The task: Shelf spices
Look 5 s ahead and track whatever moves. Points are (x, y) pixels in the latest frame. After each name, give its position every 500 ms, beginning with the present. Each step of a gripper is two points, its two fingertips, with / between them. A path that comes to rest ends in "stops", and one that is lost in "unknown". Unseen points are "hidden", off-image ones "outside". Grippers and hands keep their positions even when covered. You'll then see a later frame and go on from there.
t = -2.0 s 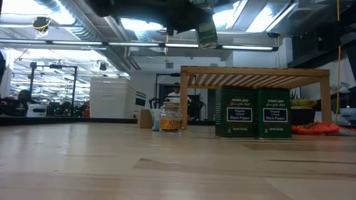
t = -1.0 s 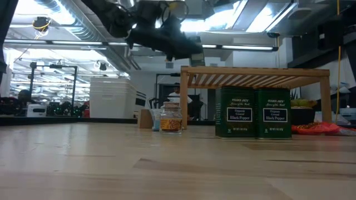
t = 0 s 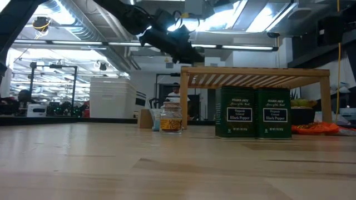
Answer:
robot's left gripper: (201, 64)/(204, 62) (203, 62)/(207, 59) (206, 51)/(211, 47) (203, 38)/(209, 33) (189, 34)/(191, 28) (169, 52)/(169, 49) (143, 71)/(148, 69) (143, 113)/(153, 106) (166, 119)/(178, 100) (172, 113)/(184, 95) (172, 138)/(184, 127)
robot's right gripper: outside/(331, 19) outside/(331, 20) outside/(335, 22) outside outside outside outside outside outside outside outside

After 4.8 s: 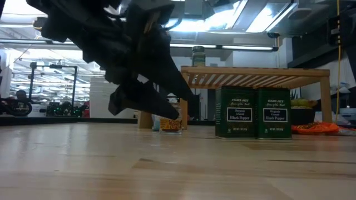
light blue plastic pouch: (159, 120) hidden hidden (159, 120) (159, 120) (159, 120) (159, 120) (159, 120) (159, 120) (159, 120) (168, 123)
robot's left gripper: (176, 116)/(188, 100) (164, 143)/(176, 135) (129, 141)/(136, 141) (136, 137)/(145, 137) (137, 137)/(146, 137) (138, 136)/(146, 137) (149, 128)/(157, 129) (152, 122)/(163, 129) (153, 117)/(170, 125) (167, 116)/(185, 121) (173, 123)/(190, 129)
robot's right gripper: outside outside outside outside outside/(347, 26) stops

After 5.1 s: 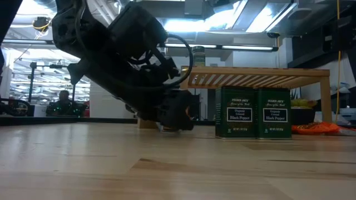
orange-label glass spice jar: (171, 118) (173, 118) (175, 118) (185, 79) (195, 39) (190, 38) (192, 43) (201, 54) (201, 58) stops
robot's left gripper: (175, 122)/(191, 127) (182, 118)/(192, 121) (185, 113)/(195, 117) (195, 94)/(204, 97) (205, 38)/(212, 34) (198, 40)/(200, 34) (206, 43)/(207, 37) (211, 56)/(212, 52) (210, 61)/(212, 56) (211, 62)/(215, 56) (212, 56)/(217, 51)

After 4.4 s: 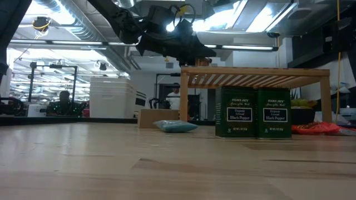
green black pepper tin: (235, 112) (235, 112) (235, 112) (235, 112) (235, 112) (235, 112) (235, 112) (236, 111) (237, 103) (248, 66) (252, 40)
green black pepper tin: (271, 113) (271, 113) (271, 113) (271, 113) (271, 113) (271, 113) (271, 113) (272, 113) (276, 113) (283, 113) (284, 113)
robot's left gripper: (211, 61)/(215, 56) (212, 57)/(217, 52) (215, 41)/(220, 35) (208, 25)/(213, 18) (204, 50)/(215, 44) (208, 88)/(228, 89) (219, 99)/(247, 103) (223, 100)/(250, 100) (236, 90)/(245, 91) (251, 49)/(259, 50) (258, 25)/(264, 25)

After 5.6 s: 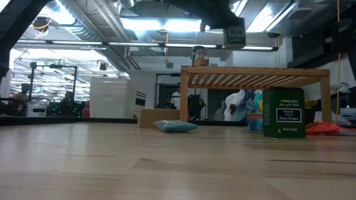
green-label spice jar: (199, 58) (199, 58) (200, 58) (201, 58) (195, 59) (172, 84) (142, 114) (137, 118) stops
green black pepper tin: (234, 33) (241, 44) (247, 54) (257, 62) (263, 63) stops
robot's left gripper: (236, 26)/(240, 23) (227, 44)/(230, 41) (232, 46)/(236, 42) (231, 46)/(234, 44) (231, 41)/(233, 38) (232, 29)/(234, 27) (234, 28)/(236, 26) (233, 34)/(235, 32) (232, 35)/(244, 32) (190, 13)/(200, 9) (138, 34)/(145, 40)

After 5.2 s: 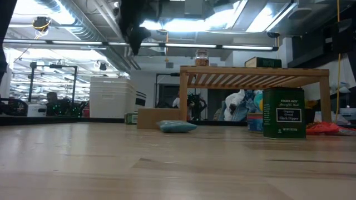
robot's left gripper: (129, 43)/(135, 54) (104, 67)/(110, 81) (125, 89)/(132, 98) (133, 99)/(140, 102) (134, 115)/(138, 119) (133, 118)/(135, 120) (135, 115)/(137, 118) (131, 109)/(133, 111) (132, 108)/(133, 111) (143, 90)/(145, 93) (143, 71)/(146, 73)
robot's right gripper: outside/(348, 34) outside/(348, 34) outside/(348, 34) outside/(348, 34) outside/(348, 34) outside/(348, 34) outside/(348, 34) outside/(348, 34) outside/(348, 34) outside/(348, 34) outside/(330, 39)

